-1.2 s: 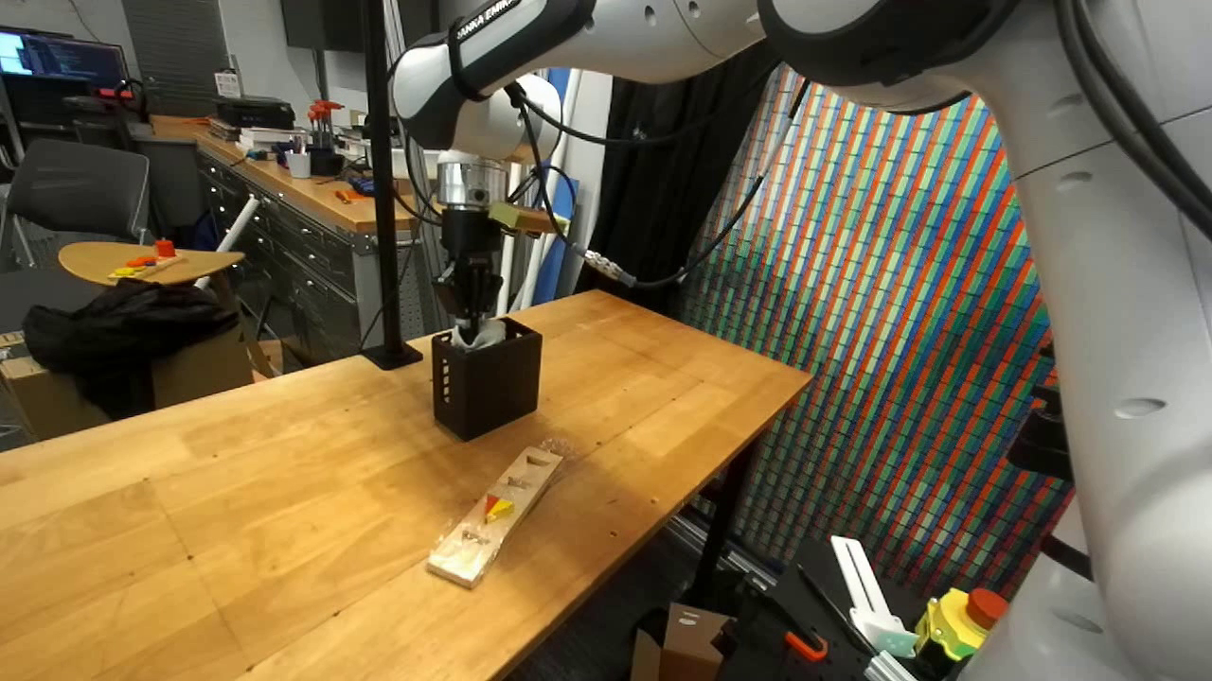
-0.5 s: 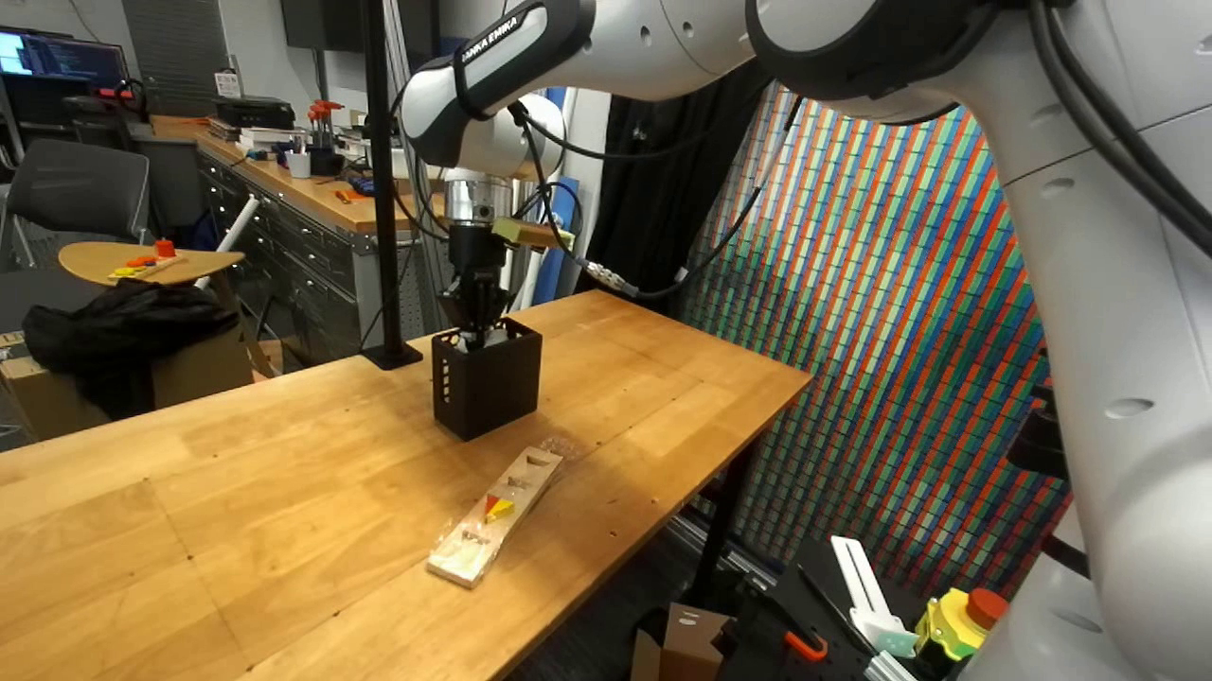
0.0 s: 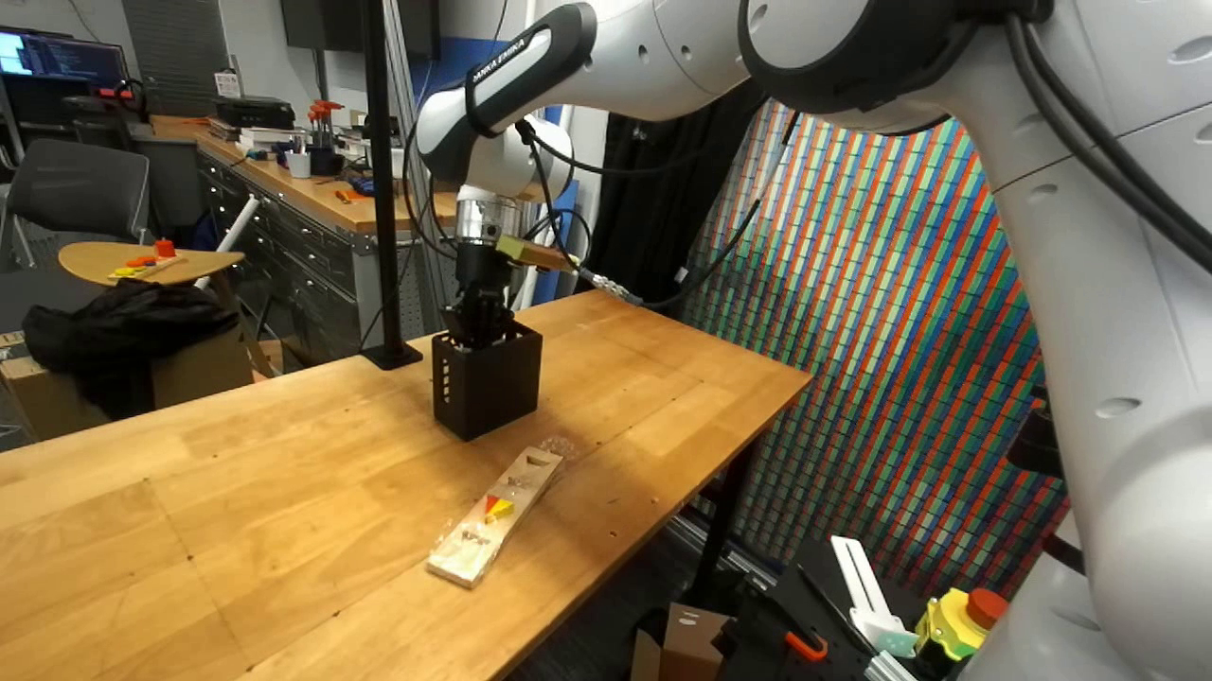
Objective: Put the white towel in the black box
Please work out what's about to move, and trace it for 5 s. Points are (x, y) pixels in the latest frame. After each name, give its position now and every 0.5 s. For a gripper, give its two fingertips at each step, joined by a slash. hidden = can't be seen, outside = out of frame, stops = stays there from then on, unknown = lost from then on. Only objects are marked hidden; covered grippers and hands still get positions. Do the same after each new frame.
gripper: (478, 373)/(477, 373) (472, 389)/(471, 389) (470, 377)/(469, 377) (475, 342)/(474, 342) (499, 318)/(498, 318) (497, 297)/(496, 297) (493, 297)/(492, 297) (495, 308)/(494, 309) (484, 334)/(484, 334) (478, 352)/(478, 352) (473, 355)/(473, 355)

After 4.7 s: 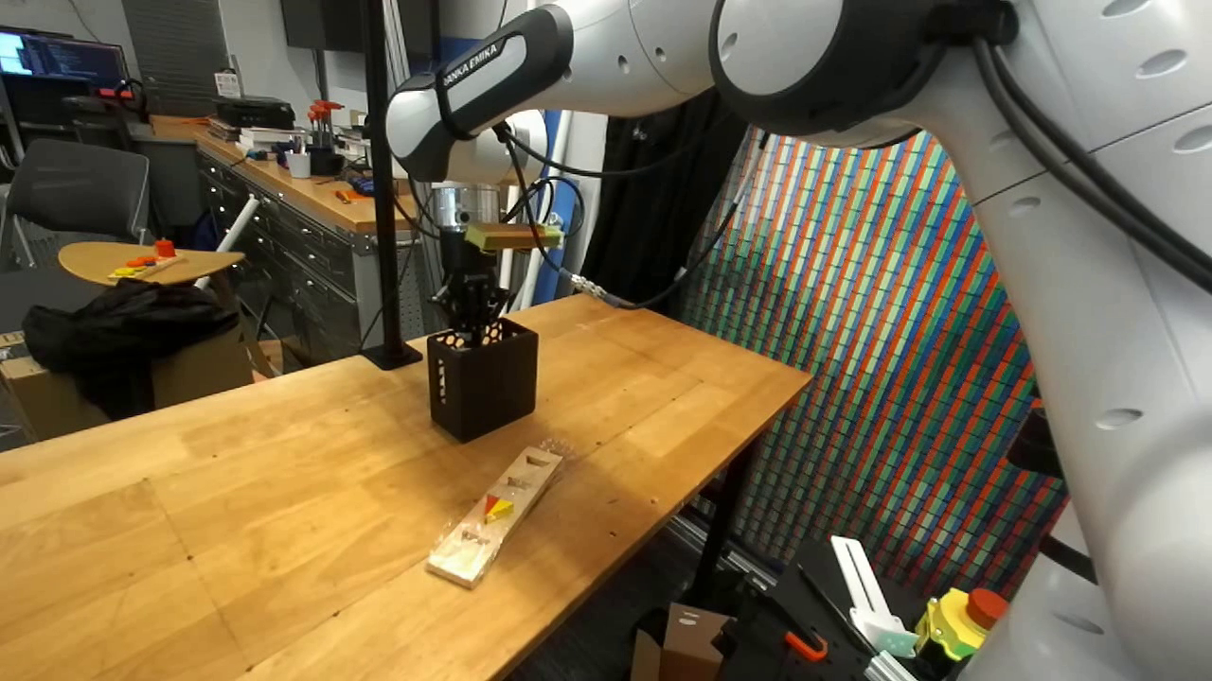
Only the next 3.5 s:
gripper: (477, 354)/(477, 354) (472, 354)/(472, 354) (474, 353)/(474, 353) (480, 364)/(480, 364) (480, 374)/(480, 374) (484, 370)/(484, 370) (489, 322)/(489, 322) (514, 240)/(512, 241)

